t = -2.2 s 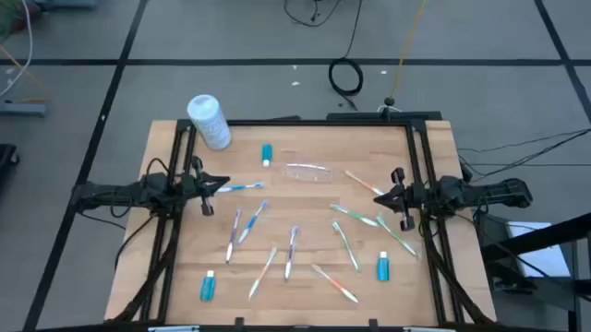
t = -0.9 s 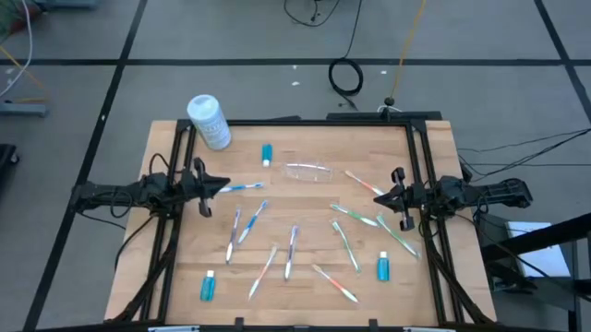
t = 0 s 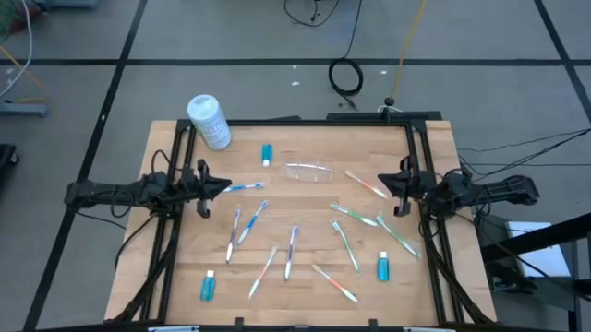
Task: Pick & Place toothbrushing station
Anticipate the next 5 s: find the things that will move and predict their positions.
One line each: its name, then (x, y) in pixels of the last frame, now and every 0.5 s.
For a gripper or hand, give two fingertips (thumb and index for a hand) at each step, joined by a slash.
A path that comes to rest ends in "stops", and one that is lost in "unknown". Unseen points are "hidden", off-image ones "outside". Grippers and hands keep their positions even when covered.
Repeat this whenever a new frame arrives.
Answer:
robot's left gripper: (232, 183)/(232, 184) (235, 180)/(235, 181) (239, 175)/(240, 176) (243, 175)/(243, 176) (248, 179)/(249, 180) (250, 176)/(253, 184) (250, 179)/(253, 187) (253, 183)/(256, 191) stops
robot's right gripper: (375, 180)/(376, 180) (376, 170)/(377, 170) (369, 171)/(369, 171) (357, 176)/(358, 176) (350, 174)/(350, 173) stops

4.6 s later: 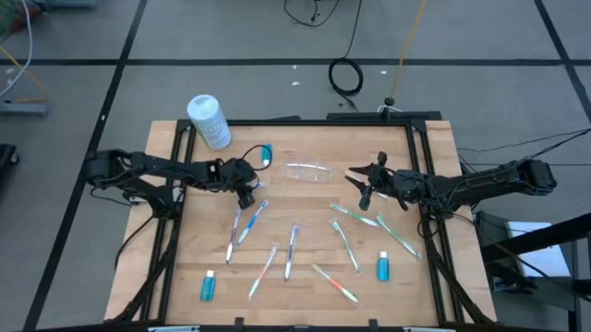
blue and white toothbrush: (239, 187) (246, 186) (252, 185) (260, 183) (271, 177) (276, 167) (282, 158) (290, 149) (294, 145) (293, 148) (292, 151)
robot's left gripper: (252, 182)/(255, 189) (254, 186)/(255, 190) (257, 186)/(258, 187) (275, 178)/(275, 179) (285, 172)/(285, 173) (286, 157)/(287, 157) (285, 142)/(285, 143) (305, 137)/(305, 138) (305, 133)/(306, 133) (305, 137)/(306, 139) (301, 141)/(302, 142)

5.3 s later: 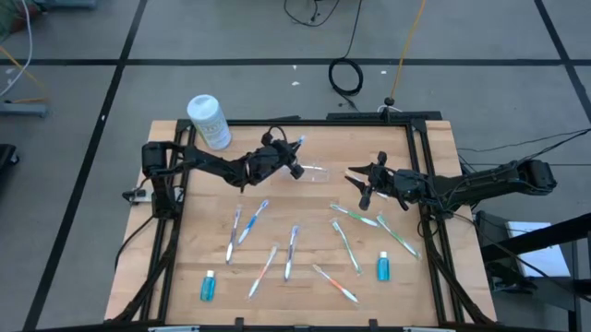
robot's left gripper: (299, 144)/(300, 145) (293, 139)/(299, 145) (286, 137)/(293, 145) (271, 148)/(278, 156) (266, 165)/(273, 172) (259, 161)/(267, 167) (238, 160)/(246, 165) (240, 162)/(248, 169) (237, 154)/(245, 159) (254, 160)/(261, 166) (261, 158)/(267, 164)

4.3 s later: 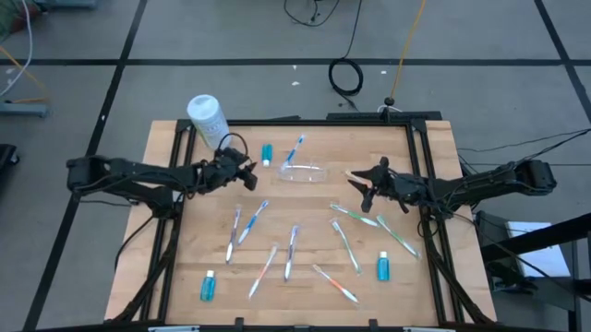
small blue mouthwash bottle: (267, 155) (267, 154) (268, 152) (266, 150) (257, 144) (249, 139) (249, 139) (249, 139) hidden hidden (249, 139)
human hand on the left: outside outside outside outside outside outside outside outside (233, 322)/(224, 306) (226, 316)/(218, 301) (221, 314)/(212, 300)
robot's left gripper: (250, 158)/(257, 163) (261, 160)/(267, 165) (265, 159)/(272, 164) (263, 159)/(271, 163) (265, 161)/(269, 164) (268, 162)/(268, 163) (263, 152)/(268, 157) (261, 143)/(267, 151) (258, 135)/(259, 146) (249, 137)/(249, 147) (243, 137)/(244, 147)

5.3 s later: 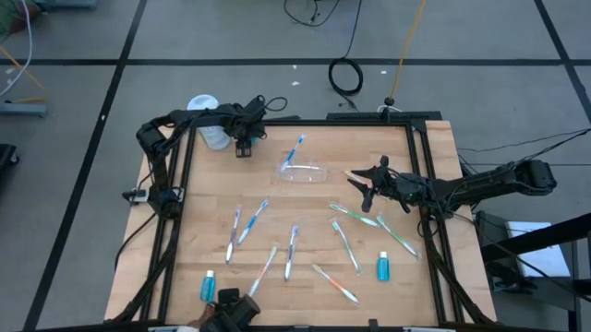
small blue mouthwash bottle: (249, 139) (254, 144) (259, 148) (266, 153) (283, 158) (301, 161) (314, 168) (317, 166) (314, 159) (316, 158) (320, 157)
robot's left gripper: (244, 140)/(245, 148) (248, 146)/(248, 152) (251, 152)/(252, 158) (260, 155)/(261, 161) (277, 152)/(276, 159) (298, 154)/(295, 157) (316, 165)/(314, 169) (316, 161)/(314, 166) (314, 155)/(313, 160) (315, 153)/(314, 157) (320, 153)/(319, 157)
robot's right gripper: (348, 179)/(351, 172) (348, 179)/(351, 172) (348, 179)/(351, 172) (348, 179)/(351, 172) (348, 179)/(351, 172) (348, 179)/(351, 172) (344, 175)/(346, 170) (342, 167)/(343, 164) (330, 163)/(331, 161) (329, 159)/(330, 159) (331, 155)/(331, 156)

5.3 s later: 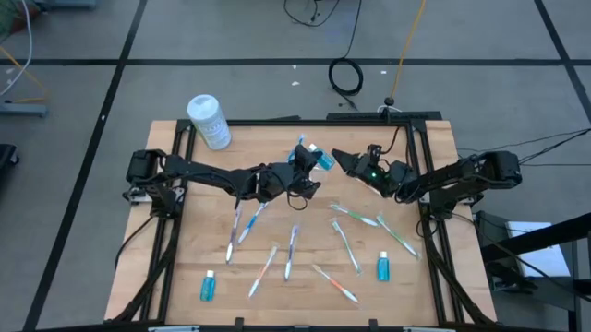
small blue mouthwash bottle: (321, 157) (323, 154) (326, 145) (328, 143) (330, 147) (329, 148) (329, 147) (329, 146) (322, 161) (320, 173) (321, 182)
robot's left gripper: (321, 153)/(320, 157) (323, 148)/(322, 152) (329, 146)/(327, 149) (327, 143)/(325, 146) (330, 144)/(328, 148) (329, 143)/(327, 147) (329, 143)/(325, 149) (315, 137)/(313, 148) (289, 147)/(288, 163) (301, 166)/(299, 180) (308, 173)/(307, 188)
robot's right gripper: (333, 150)/(332, 152) (332, 153)/(331, 154) (331, 152)/(331, 153) (331, 152)/(331, 152) (331, 151)/(331, 152) (331, 151)/(331, 152) (332, 150)/(332, 150) (330, 151)/(330, 150) (324, 168)/(325, 165) (324, 178)/(323, 175) (325, 187)/(324, 182)

